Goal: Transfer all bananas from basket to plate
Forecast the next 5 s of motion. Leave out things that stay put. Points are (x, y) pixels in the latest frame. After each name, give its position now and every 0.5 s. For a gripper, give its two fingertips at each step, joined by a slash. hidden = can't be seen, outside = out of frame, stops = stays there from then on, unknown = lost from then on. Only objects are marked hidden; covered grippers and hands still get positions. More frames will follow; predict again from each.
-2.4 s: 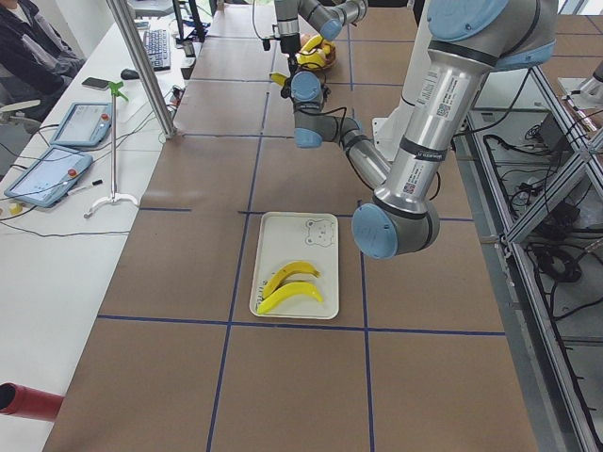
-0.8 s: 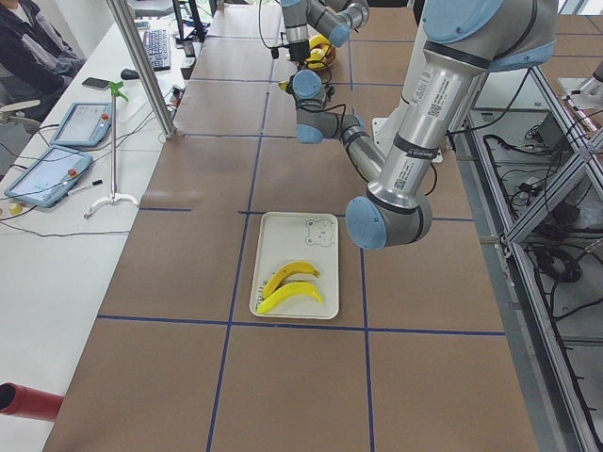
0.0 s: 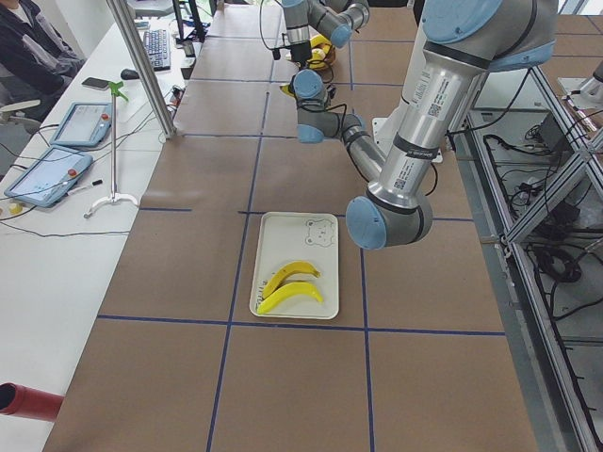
short yellow banana: (301, 91) (300, 93) (294, 108) (284, 134) (279, 172) (279, 208) (281, 235) (282, 245) (281, 243) stops
robot's left gripper: (323, 112)/(328, 105) (323, 112)/(328, 105) (319, 113)/(324, 106) (311, 130)/(314, 122) (305, 174)/(304, 165) (305, 207)/(303, 198) (308, 234)/(306, 224) (309, 241)/(305, 228) (304, 227)/(297, 201) (300, 199)/(294, 172) (301, 195)/(297, 169)
robot's right gripper: (309, 99)/(308, 97) (309, 97)/(307, 93) (309, 92)/(307, 89) (307, 81)/(305, 78) (299, 75)/(299, 70) (292, 66)/(294, 61) (292, 64)/(294, 59) (292, 64)/(294, 60) (294, 60)/(295, 56) (311, 48)/(306, 42) (318, 35)/(311, 28)

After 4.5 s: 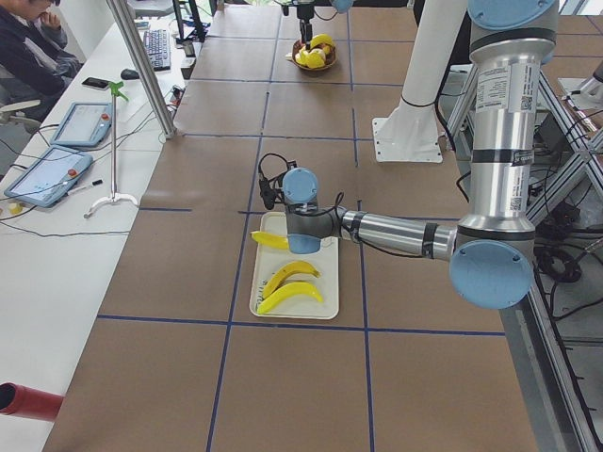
curved yellow banana: (318, 41) (318, 41) (318, 41) (318, 41) (318, 41) (318, 41) (318, 41) (318, 41) (316, 41) (307, 41) (299, 41)
robot's left gripper: (299, 200)/(293, 173) (302, 195)/(298, 169) (284, 208)/(287, 183) (280, 210)/(288, 188) (286, 185)/(293, 165) (294, 176)/(298, 155) (295, 175)/(299, 155) (295, 176)/(299, 156) (296, 175)/(300, 156) stops
robot's right gripper: (309, 49)/(305, 43) (318, 36)/(311, 28) (318, 33)/(311, 26) (318, 33)/(311, 25) (321, 32)/(315, 24) (322, 38)/(316, 30) (327, 45)/(320, 38) (328, 48)/(323, 43) (325, 45)/(322, 41) (319, 37)/(316, 34) (309, 39)/(307, 37)

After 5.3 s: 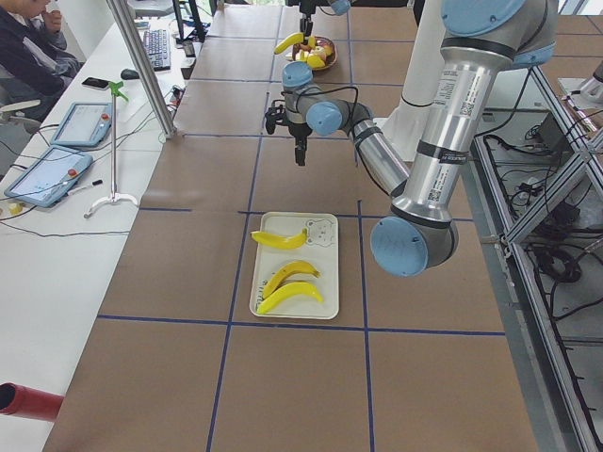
curved yellow banana: (294, 40) (295, 56) (295, 72) (296, 82) (297, 88) (297, 96) (298, 104) (301, 106) stops
robot's left gripper: (301, 166)/(304, 146) (304, 158)/(305, 137) (303, 148)/(302, 126) (302, 135)/(299, 111) (297, 122)/(292, 99) (290, 118)/(284, 95) (291, 115)/(284, 93) (298, 114)/(290, 93) (301, 116)/(294, 96) (299, 115)/(294, 101) (298, 112)/(295, 103)
robot's right gripper: (305, 45)/(303, 43) (304, 61)/(303, 61) (307, 78)/(306, 78) (306, 82)/(305, 83) (299, 90)/(299, 93) (303, 100)/(303, 102) (313, 109)/(312, 111) (315, 110)/(314, 113) stops

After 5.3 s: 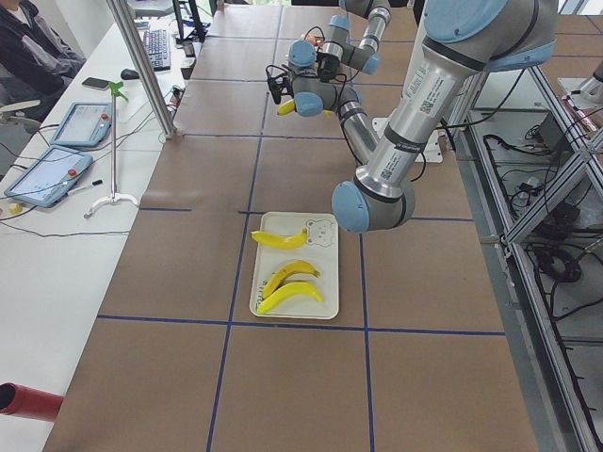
curved yellow banana: (303, 106) (303, 115) (301, 130) (297, 158) (292, 186) (289, 209) (290, 220) (291, 231) (291, 236) hidden hidden
robot's left gripper: (298, 112)/(295, 103) (297, 115)/(294, 107) (295, 134)/(292, 127) (290, 161)/(288, 154) (286, 196)/(286, 189) (282, 218)/(283, 211) (280, 236)/(281, 230) (270, 240)/(275, 226) (258, 250)/(269, 230) (259, 283)/(270, 255) (269, 307)/(279, 276)
robot's right gripper: (318, 101)/(316, 108) (316, 85)/(315, 91) (306, 68)/(307, 72) (304, 61)/(303, 61) (307, 50)/(304, 47) (308, 41)/(304, 36) (309, 35)/(304, 30) (309, 35)/(304, 29) (310, 32)/(305, 26) (312, 21)/(305, 14) (317, 6)/outside

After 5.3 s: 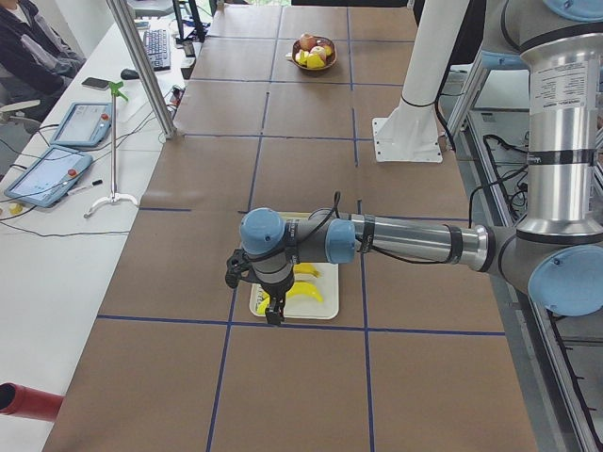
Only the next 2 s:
robot's left gripper: (280, 318)/(288, 285) (280, 326)/(289, 294) (283, 328)/(292, 296) stops

